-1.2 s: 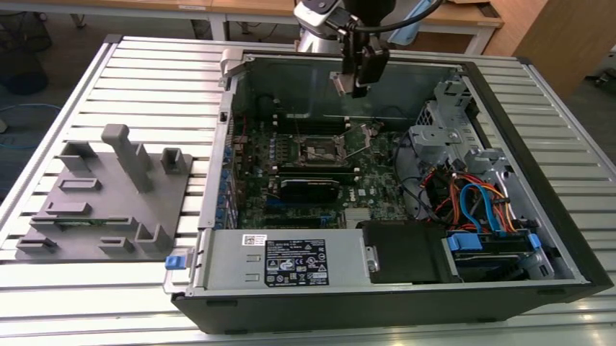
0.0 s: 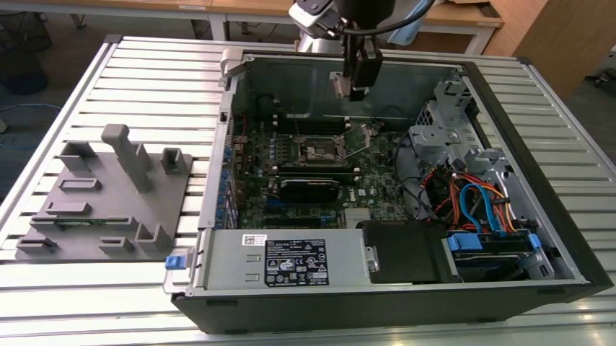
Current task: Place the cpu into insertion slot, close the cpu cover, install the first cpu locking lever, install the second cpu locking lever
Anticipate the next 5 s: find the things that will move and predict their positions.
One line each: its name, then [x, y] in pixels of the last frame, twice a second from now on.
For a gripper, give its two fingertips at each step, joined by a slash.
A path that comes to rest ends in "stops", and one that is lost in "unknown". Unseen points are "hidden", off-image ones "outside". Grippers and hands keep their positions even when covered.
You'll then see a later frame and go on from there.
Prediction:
square CPU chip: [345, 86] [345, 86] [345, 87] [345, 88] [345, 89] [344, 94] [340, 99] [334, 104] [333, 107] [332, 109] [330, 111]
gripper: [353, 108]/[348, 89] [352, 108]/[347, 90] [351, 109]/[346, 90] [351, 109]/[346, 90] [350, 111]/[346, 93] [349, 116]/[345, 97] [344, 119]/[340, 100] [339, 123]/[335, 104] [338, 127]/[333, 108] [335, 129]/[331, 110] [333, 131]/[329, 113]

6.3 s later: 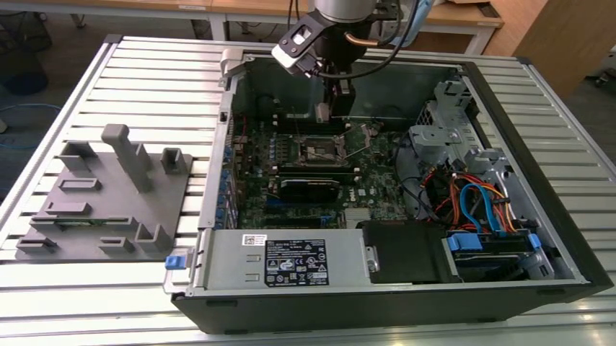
square CPU chip: [329, 112] [329, 112] [328, 115] [327, 118] [327, 122] [326, 126] [326, 129] [325, 133] [324, 137] [323, 142] [323, 145]
gripper: [333, 132]/[329, 113] [333, 132]/[329, 113] [332, 134]/[328, 116] [332, 138]/[328, 120] [331, 142]/[327, 124] [330, 146]/[326, 128] [329, 149]/[325, 131] [328, 152]/[325, 134] [327, 156]/[323, 138] [326, 159]/[322, 141] [325, 161]/[322, 144]

